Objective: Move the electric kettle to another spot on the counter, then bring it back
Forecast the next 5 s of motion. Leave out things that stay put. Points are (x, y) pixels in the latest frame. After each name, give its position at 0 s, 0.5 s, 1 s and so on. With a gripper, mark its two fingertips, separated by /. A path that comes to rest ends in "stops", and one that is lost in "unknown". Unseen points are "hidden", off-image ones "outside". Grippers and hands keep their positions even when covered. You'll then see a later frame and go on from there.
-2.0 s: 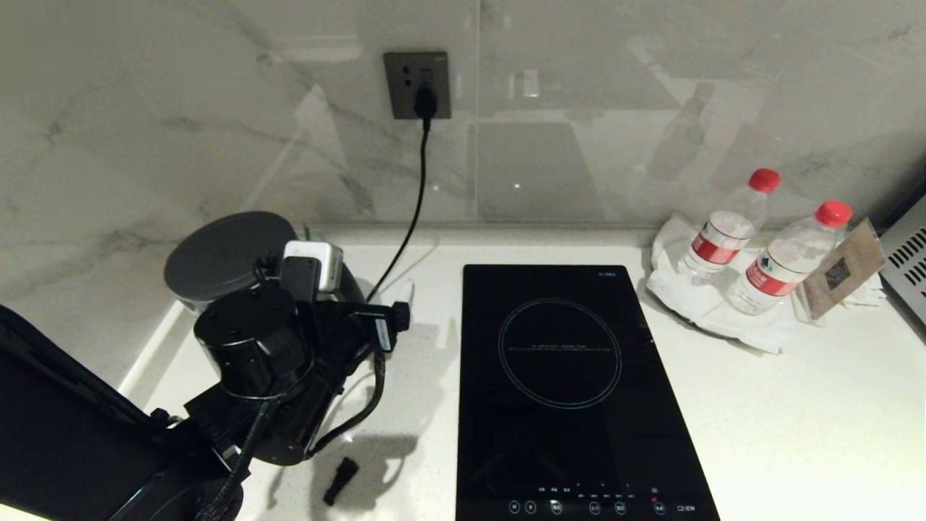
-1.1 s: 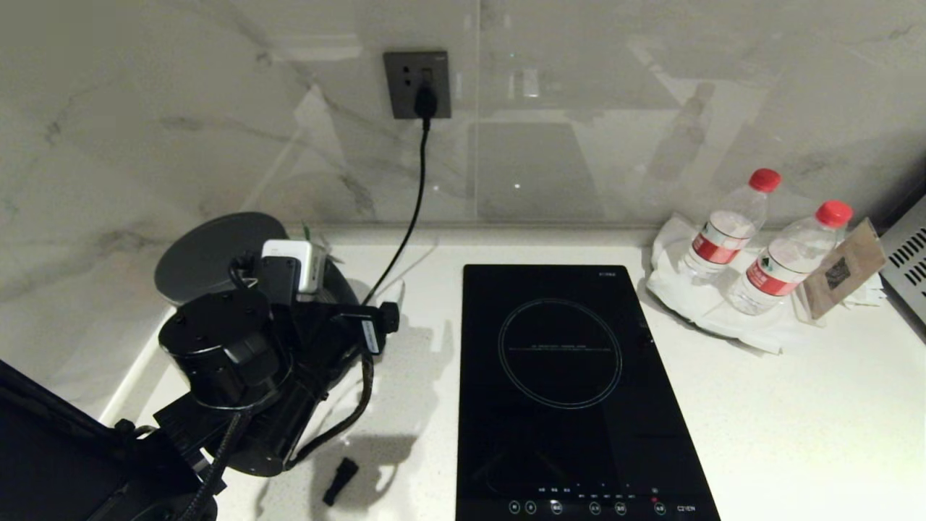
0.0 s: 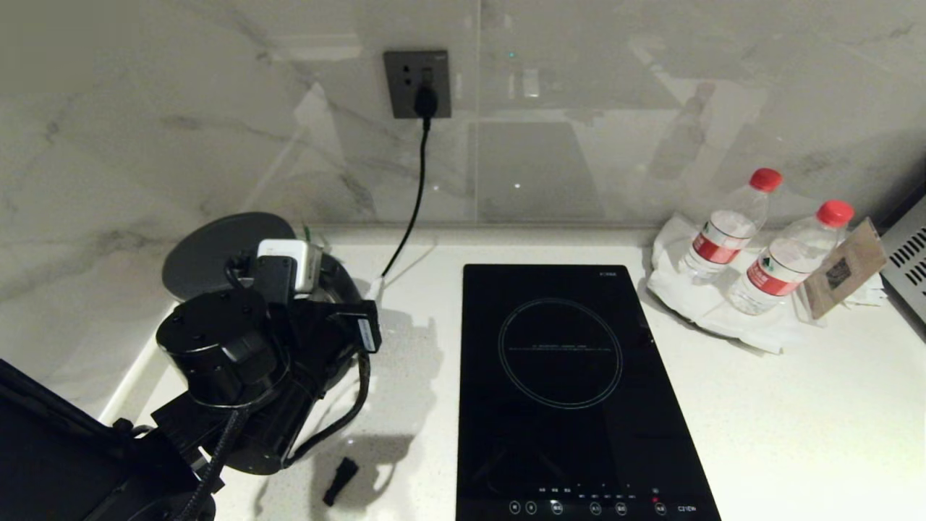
dark gray electric kettle: (266, 305) (267, 306) (268, 307) (268, 307) (266, 306) (257, 296) (247, 285) (229, 278) (206, 278) (190, 283) (191, 289)
robot's left gripper: (348, 276)/(397, 277) (362, 276)/(379, 276) (358, 285)/(374, 286) (358, 287)/(374, 288) (358, 282)/(374, 283) (353, 258)/(369, 258) (343, 239)/(360, 240) (326, 223)/(343, 223) (305, 216)/(324, 216) (281, 214)/(301, 214) (278, 217)/(298, 217)

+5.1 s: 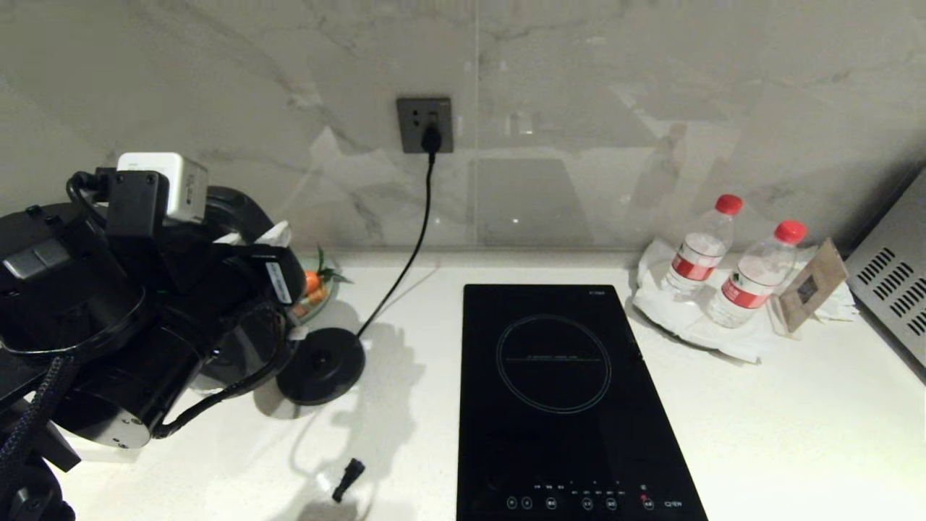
dark gray electric kettle: (191, 289) (194, 295) (183, 318) (166, 348) (121, 407) (71, 452) (25, 498) (14, 507) stops
robot's left gripper: (278, 217)/(299, 218) (280, 221)/(300, 222) (279, 230)/(299, 231) (265, 273)/(285, 275) (219, 344)/(240, 346) (157, 391)/(180, 392) (74, 448)/(99, 449) (41, 475)/(66, 476) stops

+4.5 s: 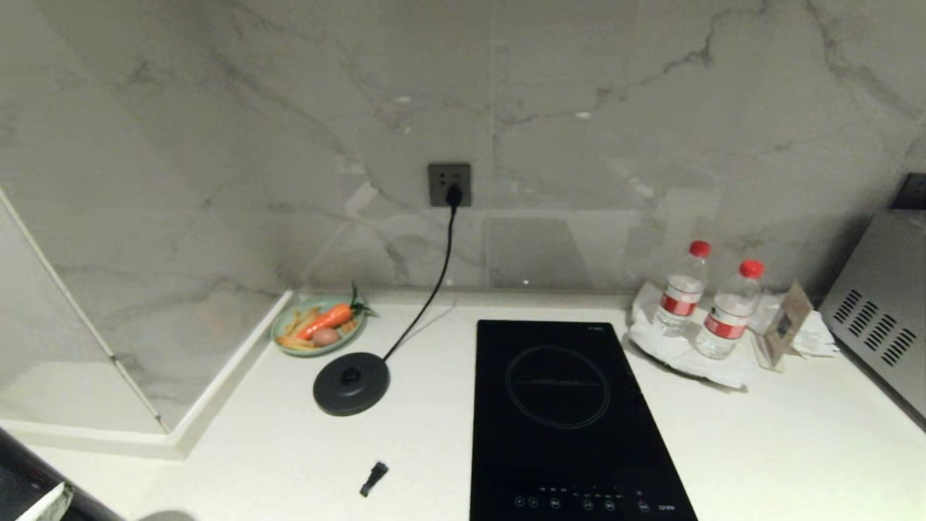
dark gray electric kettle: (17, 505) (15, 507) (14, 507) (15, 506) (32, 486) (62, 449) (59, 434) (39, 430) (28, 436) (26, 447) (27, 455)
robot's left gripper: (40, 479)/(65, 481) (40, 479)/(65, 480) (37, 477)/(62, 478) (40, 478)/(65, 479) (64, 448)/(88, 447) (106, 340)/(128, 334) (104, 348)/(124, 341) (79, 349)/(98, 342) (69, 348)/(89, 343) (71, 374)/(91, 369) (76, 376)/(95, 371)

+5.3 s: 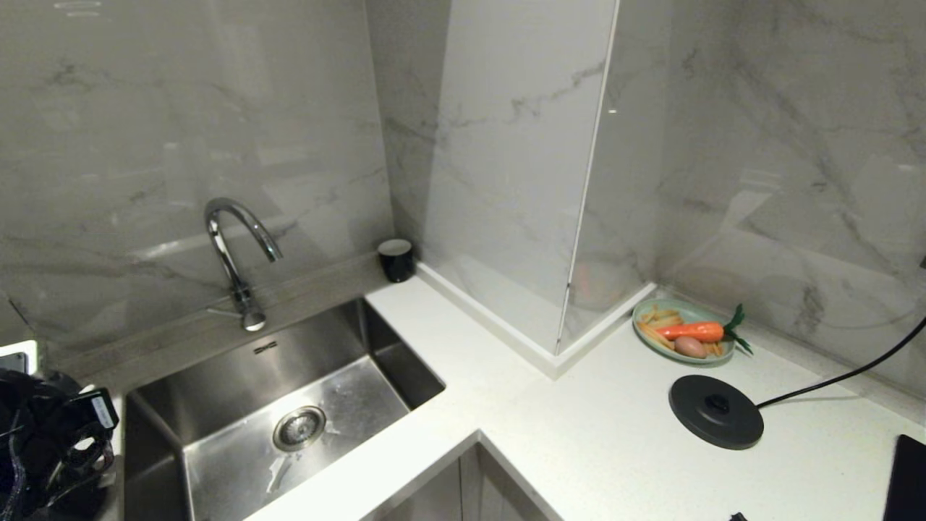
robot's left gripper: (83, 388)/(103, 383) (64, 392)/(111, 379) (46, 399)/(124, 377) (44, 423)/(134, 397) (45, 436)/(139, 408) (47, 453)/(144, 422) (38, 448)/(138, 417) (22, 436)/(127, 405) (25, 451)/(132, 421) (29, 443)/(137, 426) (18, 479)/(119, 513)

